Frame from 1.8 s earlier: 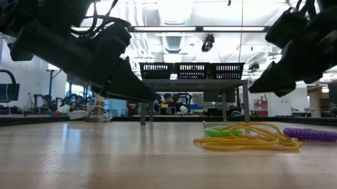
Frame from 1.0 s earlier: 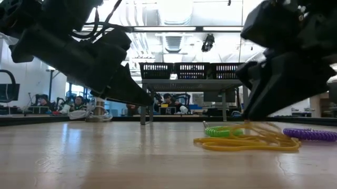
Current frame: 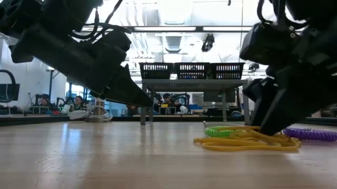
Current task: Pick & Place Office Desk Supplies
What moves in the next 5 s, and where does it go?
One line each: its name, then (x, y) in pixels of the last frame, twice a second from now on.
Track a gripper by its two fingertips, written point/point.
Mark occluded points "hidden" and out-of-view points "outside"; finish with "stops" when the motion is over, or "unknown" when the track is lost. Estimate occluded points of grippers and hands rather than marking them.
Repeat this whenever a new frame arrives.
purple spiral wrist coil: (311, 135) (311, 135) (295, 121) (287, 128) (284, 131) stops
yellow rubber band: (257, 135) (254, 130) (229, 74) (233, 26) (233, 17) (228, 43) (221, 61) hidden hidden hidden hidden
robot's right gripper: (261, 134)/(252, 134) (251, 119)/(251, 119) (227, 33)/(227, 33) outside outside (220, 31)/(220, 31) (219, 51)/(219, 51) (218, 55)/(220, 54) (215, 31)/(218, 34) (249, 57)/(244, 63) (281, 123)/(269, 124)

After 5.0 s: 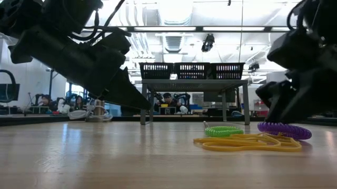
purple spiral wrist coil: (284, 131) (284, 127) (290, 131) (290, 132) (287, 125) (259, 87) (237, 63) (228, 55) (226, 58) (217, 54) (202, 46)
robot's left gripper: (145, 108)/(150, 108) (144, 109)/(149, 109) (144, 109)/(149, 110) (144, 109)/(149, 110) (144, 109)/(149, 110) (144, 109)/(149, 109) (186, 37)/(192, 27) (210, 50)/(220, 38) (216, 59)/(225, 51) (215, 58)/(216, 57) (199, 29)/(200, 28)
robot's right gripper: (281, 123)/(269, 124) (272, 138)/(269, 137) (284, 129)/(281, 129) (295, 133)/(282, 133) (292, 136)/(286, 135) (253, 76)/(253, 76) (232, 56)/(233, 56) (228, 57)/(228, 57) (228, 57)/(228, 57) (228, 63)/(229, 62) (249, 86)/(249, 84)

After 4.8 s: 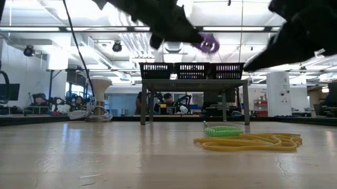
purple spiral wrist coil: (206, 43) (197, 50) (189, 59) hidden hidden hidden hidden hidden hidden hidden hidden
yellow rubber band: (261, 139) (261, 139) (261, 139) (261, 139) (261, 139) (261, 139) (261, 139) (247, 121) (211, 31) (211, 36) (220, 59)
robot's left gripper: (202, 44)/(202, 43) (191, 31)/(192, 31) (186, 56)/(188, 55) (182, 62)/(187, 59) (205, 24)/(207, 18) (178, 58)/(177, 49) (150, 94)/(153, 91) (150, 95)/(152, 92) (148, 95)/(152, 92) (144, 99)/(147, 97) (144, 100)/(147, 98)
robot's right gripper: (246, 69)/(245, 69) (247, 91)/(247, 89) (247, 92)/(247, 89) (247, 91)/(247, 89) (249, 94)/(249, 92) (292, 125)/(280, 124) (290, 146)/(281, 142) (265, 122)/(265, 122) (219, 10)/(219, 10) (215, 9)/(215, 9) (225, 50)/(225, 50)

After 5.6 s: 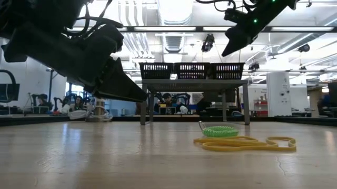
yellow rubber band: (252, 145) (252, 145) (252, 145) (252, 145) (252, 146) (276, 97) (246, 39) (231, 31) (227, 56) hidden hidden
robot's right gripper: (223, 56)/(224, 55) (222, 34)/(225, 36) (244, 34)/(238, 40) (292, 143)/(272, 140) (312, 166)/(309, 166) (270, 37)/(270, 37) outside (223, 4)/(223, 4) (220, 46)/(220, 46) (222, 50)/(223, 50) (220, 29)/(218, 33)

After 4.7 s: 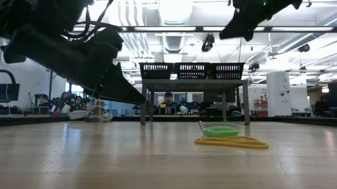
green spiral wrist coil: (220, 131) (220, 131) (220, 131) (209, 116) (182, 66) hidden hidden hidden hidden hidden hidden
yellow rubber band: (232, 142) (232, 142) (232, 142) (232, 142) (232, 142) (232, 142) (232, 142) (232, 142) (232, 142) (232, 142) (224, 126)
robot's right gripper: (219, 36)/(220, 39) (228, 43)/(225, 46) (221, 100)/(214, 104) (220, 132)/(216, 131) (170, 56)/(169, 56) (187, 50)/(187, 50) (192, 67)/(193, 67) (192, 36)/(194, 39) (228, 67)/(221, 70) (234, 144)/(229, 141) (232, 127)/(232, 127)

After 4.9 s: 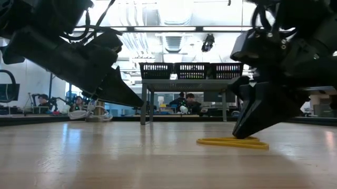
yellow rubber band: (233, 142) (190, 61) (202, 46) (217, 46) hidden hidden hidden hidden hidden hidden hidden
robot's left gripper: (139, 105)/(143, 105) (139, 105)/(143, 105) (139, 105)/(143, 105) (139, 105)/(143, 105) (139, 105)/(143, 105) (140, 105)/(143, 103) (123, 68)/(123, 64) (104, 62)/(104, 61) (88, 50)/(88, 50) (84, 46)/(84, 46) (85, 47)/(85, 46)
robot's right gripper: (244, 143)/(244, 143) (199, 13)/(199, 13) (214, 0)/(214, 0) (221, 37)/(221, 37) (228, 52)/(228, 52) (232, 44)/(231, 46) (282, 40)/(281, 40) (280, 45)/(280, 45) (280, 43)/(280, 43) stops

